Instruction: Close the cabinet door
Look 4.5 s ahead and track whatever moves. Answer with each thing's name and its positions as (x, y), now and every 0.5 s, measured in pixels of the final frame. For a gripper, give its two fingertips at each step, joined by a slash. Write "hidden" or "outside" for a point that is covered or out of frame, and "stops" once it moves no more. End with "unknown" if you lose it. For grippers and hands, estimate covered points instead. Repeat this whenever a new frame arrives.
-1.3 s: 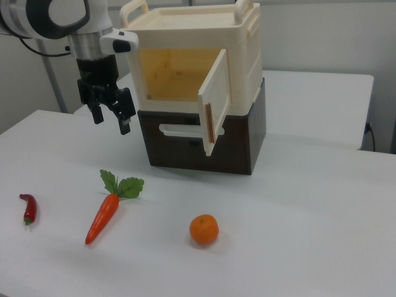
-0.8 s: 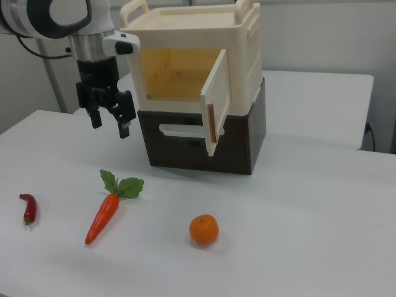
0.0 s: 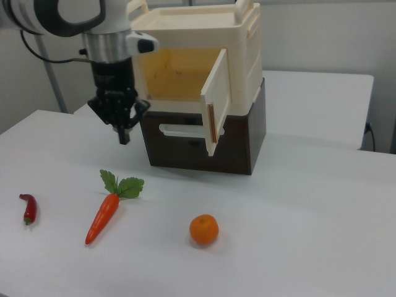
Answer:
cream cabinet door: (217, 100) (217, 100) (213, 99) (207, 99) (195, 92) (183, 85) (184, 81) (185, 77) stops
gripper: (125, 143)/(124, 143) (173, 147)/(172, 147) (225, 126)/(225, 126) (228, 119)/(228, 120) (190, 115)/(190, 115) (158, 103)/(158, 103) (157, 91)/(157, 91) (159, 83)/(158, 83) (160, 77)/(160, 77) (147, 98)/(146, 98)

